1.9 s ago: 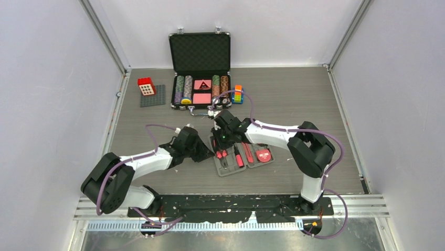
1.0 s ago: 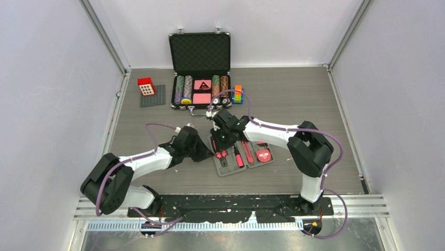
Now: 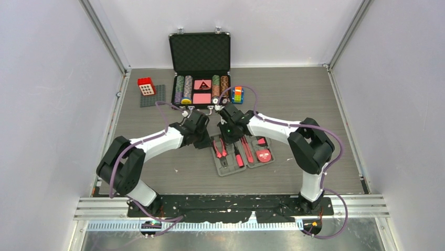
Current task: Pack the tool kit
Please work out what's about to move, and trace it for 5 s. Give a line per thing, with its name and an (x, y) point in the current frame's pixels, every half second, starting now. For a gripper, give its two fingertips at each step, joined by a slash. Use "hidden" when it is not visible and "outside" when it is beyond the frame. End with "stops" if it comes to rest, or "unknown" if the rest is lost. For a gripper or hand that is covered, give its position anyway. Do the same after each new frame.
robot's left gripper: (211, 145)/(212, 145) (211, 147)/(212, 147) (208, 152)/(209, 152) (213, 153)/(214, 153) (214, 153)/(214, 153) (214, 153)/(215, 152) (215, 153)/(215, 152) (215, 153)/(215, 153) (203, 149)/(206, 148) (182, 140)/(197, 134) (186, 152)/(201, 146)
robot's right gripper: (224, 145)/(225, 145) (223, 145)/(224, 145) (216, 145)/(217, 144) (216, 149)/(216, 149) (217, 152)/(217, 151) (220, 149)/(221, 148) (225, 147)/(226, 146) (224, 150)/(225, 150) (227, 143)/(232, 141) (265, 125)/(279, 125) (263, 135)/(272, 137)

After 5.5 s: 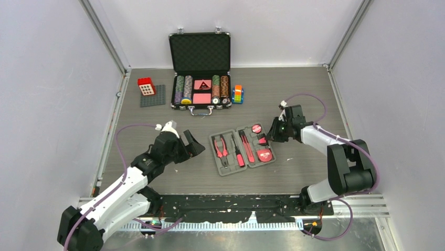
grey plastic tool case: (243, 149) (248, 142) (248, 139) (243, 140) (243, 140) (243, 140) (243, 140) (244, 139) (247, 137) stops
red-handled pliers: (222, 151) (232, 142) (236, 137) hidden hidden hidden hidden hidden hidden hidden hidden
robot's left gripper: (190, 154)/(204, 147) (195, 154)/(208, 147) (191, 158)/(203, 151) (187, 160)/(199, 153) (187, 164)/(199, 156) (189, 164)/(201, 156) (189, 163)/(201, 156) (189, 162)/(201, 155) (192, 161)/(202, 155) (221, 144)/(222, 143) (231, 143)/(231, 143)
robot's right gripper: (266, 138)/(268, 139) (277, 125)/(279, 125) (262, 119)/(264, 119) (224, 139)/(230, 135) (218, 140)/(235, 130) (225, 142)/(241, 132) (227, 142)/(242, 132) (235, 140)/(243, 134) (231, 141)/(245, 131) (254, 122)/(269, 121) (250, 126)/(262, 129)

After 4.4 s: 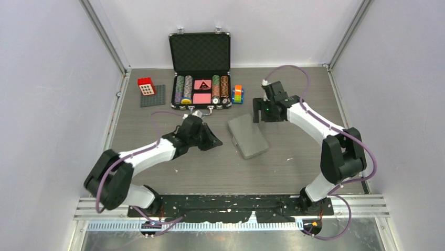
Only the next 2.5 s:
robot's left gripper: (220, 144)/(221, 143) (231, 143)/(231, 143) (234, 142)/(234, 142) (234, 142)/(235, 142) (215, 142)/(224, 138) (159, 126)/(181, 122)
robot's right gripper: (253, 121)/(269, 121) (250, 126)/(262, 129) (249, 128)/(258, 131) (248, 125)/(255, 129) (257, 121)/(273, 125) (301, 109)/(324, 114)

